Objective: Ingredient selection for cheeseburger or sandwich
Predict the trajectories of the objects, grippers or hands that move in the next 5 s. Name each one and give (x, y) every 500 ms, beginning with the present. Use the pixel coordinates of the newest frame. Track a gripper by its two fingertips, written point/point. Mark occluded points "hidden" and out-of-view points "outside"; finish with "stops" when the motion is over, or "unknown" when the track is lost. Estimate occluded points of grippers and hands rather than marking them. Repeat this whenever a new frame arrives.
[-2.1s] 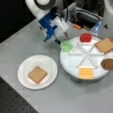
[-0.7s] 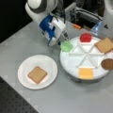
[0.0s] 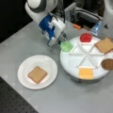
green lettuce slice: (67, 46) (67, 46) (67, 44) (66, 42) (63, 42) (56, 47) (47, 53) (43, 58) (37, 61) (31, 62) (30, 64)
gripper: (64, 45)/(67, 41) (66, 43)/(66, 43) (66, 43)/(66, 43) (64, 39)/(64, 39) (62, 39)/(62, 39) (54, 46)/(54, 45) (46, 51)/(46, 51) (41, 56)/(41, 56) (36, 59)/(36, 59) (30, 59)/(30, 59) (29, 62)/(29, 62)

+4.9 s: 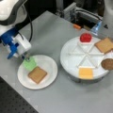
green lettuce slice: (30, 64) (31, 67) (32, 69) (33, 70) (35, 72) (40, 78) stops
gripper: (29, 61)/(29, 61) (29, 65)/(30, 65) (30, 67)/(30, 67) (32, 68)/(32, 68) (32, 68)/(33, 68) (30, 68)/(35, 68) (27, 66)/(35, 66) (31, 58)/(39, 58) (43, 51)/(51, 51) (55, 44)/(65, 46) (67, 41)/(79, 45)

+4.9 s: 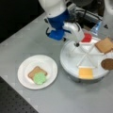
gripper: (65, 41)/(76, 45) (73, 41)/(86, 46) (82, 42)/(97, 48) (87, 45)/(102, 51) (84, 46)/(99, 52) (81, 49)/(95, 55) (81, 50)/(95, 56) (81, 50)/(94, 57) (80, 51)/(94, 57) (80, 51)/(94, 56) (80, 51)/(94, 57)

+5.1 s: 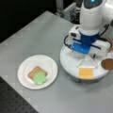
bread slice: (105, 45) (105, 45) (104, 44) (104, 44) (101, 42) hidden hidden hidden hidden hidden hidden
brown burger patty: (108, 64) (108, 63) (109, 63) (109, 62) (110, 59) (110, 57) (110, 53) (109, 50) (108, 48) (107, 47) (107, 47)
yellow cheese slice: (86, 73) (87, 73) (88, 73) (89, 73) (93, 73) (95, 72) (101, 71) (103, 69) (105, 68) (106, 67) (106, 67)
gripper: (80, 51)/(94, 57) (78, 51)/(92, 55) (78, 51)/(92, 55) (78, 52)/(93, 55) (77, 53)/(93, 54) (79, 55)/(94, 54) (79, 57)/(94, 54) (79, 57)/(94, 54) (79, 58)/(94, 53) (80, 59)/(93, 53) (80, 59)/(93, 53)

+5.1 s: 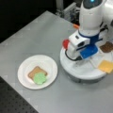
gripper: (80, 58)/(93, 52) (80, 49)/(95, 44) (77, 43)/(93, 43) (71, 35)/(85, 39) (68, 32)/(80, 35) (65, 31)/(75, 34) (64, 33)/(72, 35) (63, 36)/(71, 37) (62, 39)/(70, 39) (64, 40)/(72, 39) (66, 41)/(74, 39)

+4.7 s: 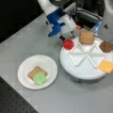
gripper: (65, 41)/(73, 39) (67, 42)/(74, 39) (67, 42)/(74, 38) (67, 43)/(74, 39) (64, 43)/(70, 39) (63, 43)/(69, 38) (65, 43)/(70, 37) (65, 43)/(71, 37) (66, 43)/(71, 37) (66, 43)/(71, 37) (67, 42)/(70, 39)

